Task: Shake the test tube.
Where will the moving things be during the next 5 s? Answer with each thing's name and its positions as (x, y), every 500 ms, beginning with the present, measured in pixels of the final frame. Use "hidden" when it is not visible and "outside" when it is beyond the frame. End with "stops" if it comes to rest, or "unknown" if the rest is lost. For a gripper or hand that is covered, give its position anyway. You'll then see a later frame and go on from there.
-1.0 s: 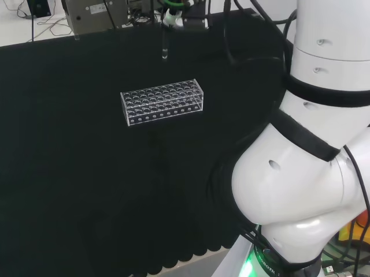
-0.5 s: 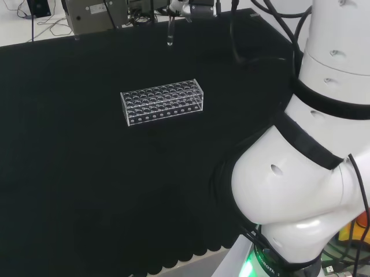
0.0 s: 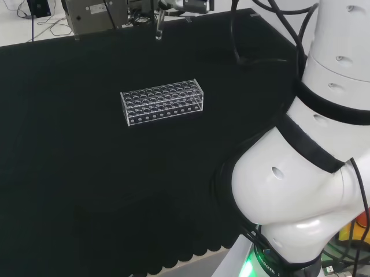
clear test tube: (162, 14) (139, 6) (142, 6) (169, 15) (201, 13) (200, 11) (180, 17) (155, 15) (150, 12) (164, 17) (177, 20)
robot's hand: (171, 6) outside outside (178, 7) (211, 5) (210, 1) (189, 8) (165, 7) (159, 2) (172, 7) (191, 8)

